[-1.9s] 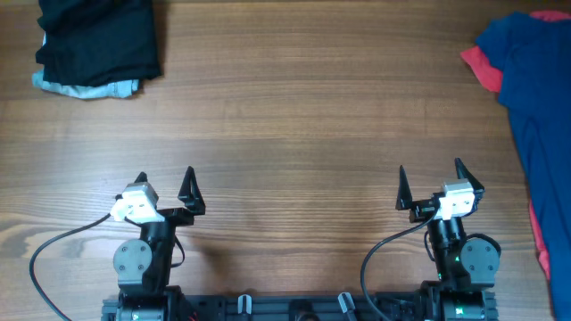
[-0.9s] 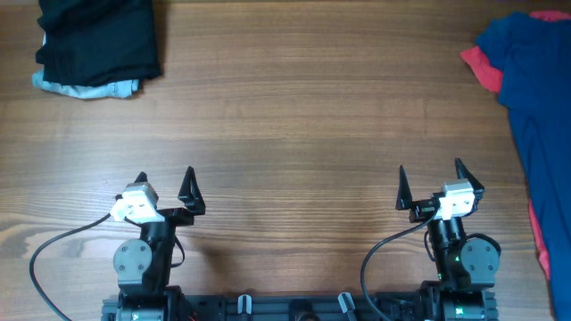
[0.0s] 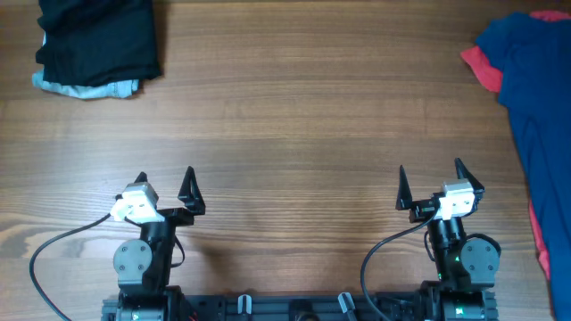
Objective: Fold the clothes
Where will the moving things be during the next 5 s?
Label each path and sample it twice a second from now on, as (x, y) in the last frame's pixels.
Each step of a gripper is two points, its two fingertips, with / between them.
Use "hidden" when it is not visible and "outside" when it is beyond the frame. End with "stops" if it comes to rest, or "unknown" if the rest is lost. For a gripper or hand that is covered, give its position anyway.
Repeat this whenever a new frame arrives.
blue t-shirt: (546, 129) (546, 129) (546, 129) (546, 129) (546, 129) (546, 129) (546, 129) (547, 129) (549, 129) (551, 129) (463, 136)
robot's right gripper: (403, 168)/(454, 160) (403, 168)/(454, 160) (396, 176)/(416, 160) (485, 21)/(531, 46) (492, 57)/(535, 63) (498, 67)/(539, 73) (511, 81)/(529, 86) (507, 65)/(536, 76) (510, 77)/(531, 85) (526, 75)/(527, 75) (417, 26)/(418, 26)

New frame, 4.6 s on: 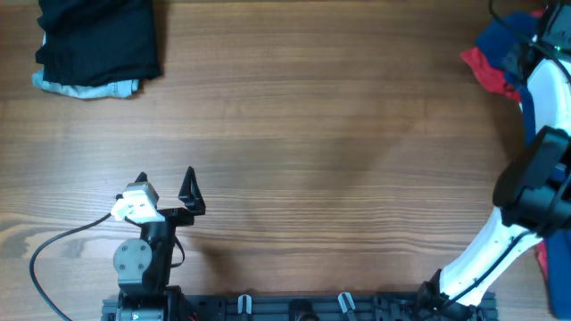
blue t-shirt: (551, 129) (441, 138) (330, 147) (330, 147) (330, 147) (329, 147) (326, 148) stops
robot's right gripper: (527, 59)/(527, 60) (373, 32)/(374, 32) (176, 149)/(185, 144) (357, 46)/(405, 55) (412, 71)/(442, 85) (406, 75)/(407, 76) (331, 6)/(365, 22) (480, 33)/(527, 73) (430, 199)/(461, 240) (413, 215)/(440, 254) (410, 220)/(437, 258)

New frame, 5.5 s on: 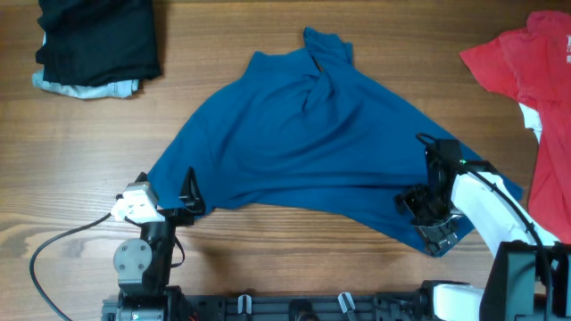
blue t-shirt: (325, 149) (325, 149) (322, 149) (322, 150) (322, 150) (322, 150) (322, 150) (322, 150) (314, 154) (274, 170) (276, 159)
robot's left gripper: (144, 174)/(188, 169) (144, 174)/(188, 169) (144, 174)/(188, 169) (156, 162)/(198, 166) (139, 162)/(186, 147) (147, 198)/(185, 173) (140, 212)/(174, 183) (153, 211)/(182, 186) (169, 205)/(169, 205) (90, 169)/(90, 169) (54, 117)/(55, 116)
robot's right gripper: (402, 214)/(424, 248) (412, 223)/(417, 232) (433, 210)/(433, 210) (430, 218)/(430, 218) (430, 211)/(430, 212) (429, 213)/(430, 214) (428, 214)/(429, 215) (427, 214)/(428, 215) (429, 208)/(429, 209) (488, 142)/(488, 143) (513, 77)/(513, 77)

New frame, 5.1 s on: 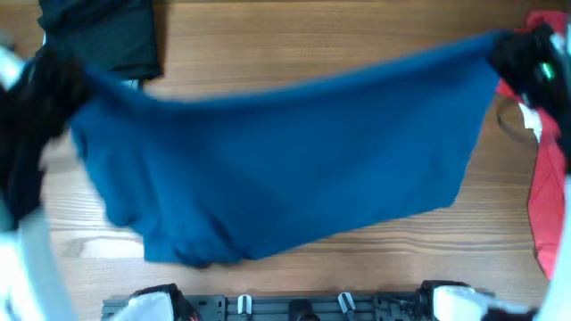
blue t-shirt: (278, 155) (305, 32) (282, 85) (281, 103) (282, 119) (282, 119) (282, 119) (287, 119) (301, 118) (318, 117) (312, 124)
robot's left gripper: (72, 58)/(72, 58) outside (153, 86)/(153, 86) (164, 172)/(164, 172) (136, 176)/(179, 162) (159, 161)/(201, 146) (161, 158)/(203, 143) (161, 158)/(203, 143) (164, 155)/(206, 141) (226, 147)/(230, 146) (221, 172)/(221, 172)
robot's right gripper: (496, 30)/(497, 31) outside (462, 83)/(463, 83) (398, 146)/(421, 157) (405, 92)/(423, 99) (413, 101)/(413, 101) (400, 102)/(401, 102) (409, 98)/(409, 98) (468, 88)/(491, 98) (479, 17)/(522, 41) (428, 54)/(450, 61)

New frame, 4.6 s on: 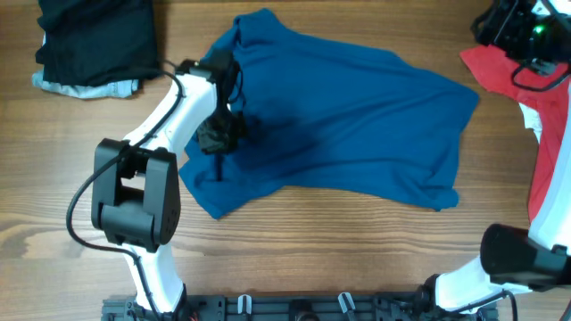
blue t-shirt: (321, 117) (309, 125) (297, 134) (293, 137) (293, 137) (293, 137) (297, 140) (304, 144) (306, 146) (313, 145) (318, 144)
robot's left gripper: (232, 152)/(233, 152) (212, 177)/(212, 177) (192, 197)/(192, 197) (176, 178)/(214, 154) (176, 178)/(214, 154) (175, 180)/(214, 157) (174, 181)/(213, 158) (173, 181)/(212, 158) (173, 182)/(212, 159) (173, 185)/(213, 161) (181, 179)/(222, 160)
robot's right gripper: (473, 25)/(506, 42) (428, 54)/(449, 62) (428, 48)/(460, 59) (409, 125)/(409, 125) (399, 195)/(402, 196) (403, 207)/(405, 210) (451, 214)/(451, 215) (469, 151)/(472, 156) (436, 122)/(436, 122) (452, 123)/(452, 123) (507, 111)/(507, 111)

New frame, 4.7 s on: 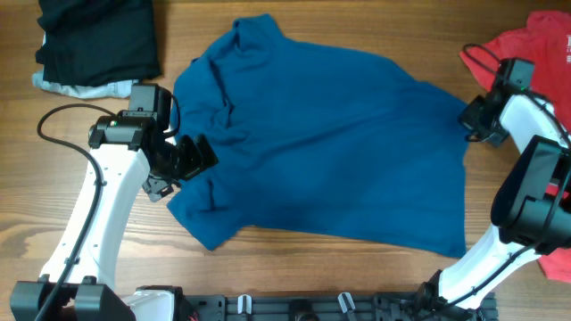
blue t-shirt: (318, 144) (318, 144) (319, 143) (321, 143) (322, 143) (321, 143) (316, 144) (315, 144) (314, 144) (313, 144) (290, 155)
robot's left gripper: (173, 187)/(213, 163) (198, 174)/(240, 160) (198, 180)/(241, 167) (198, 181)/(241, 168) (223, 163)/(227, 162) (214, 163)/(214, 163) (174, 194)/(174, 194) (161, 208)/(161, 208) (176, 170)/(177, 170) (201, 198)/(201, 197) (168, 208)/(168, 208)
robot's right gripper: (478, 128)/(478, 128) (470, 83)/(470, 83) (447, 102)/(447, 102) (490, 112)/(490, 113) (504, 68)/(504, 68) (371, 85)/(372, 85) (373, 83)/(373, 84) (374, 87)/(374, 87) (372, 86)/(373, 86) (372, 94)/(372, 94) (372, 95)/(373, 95)

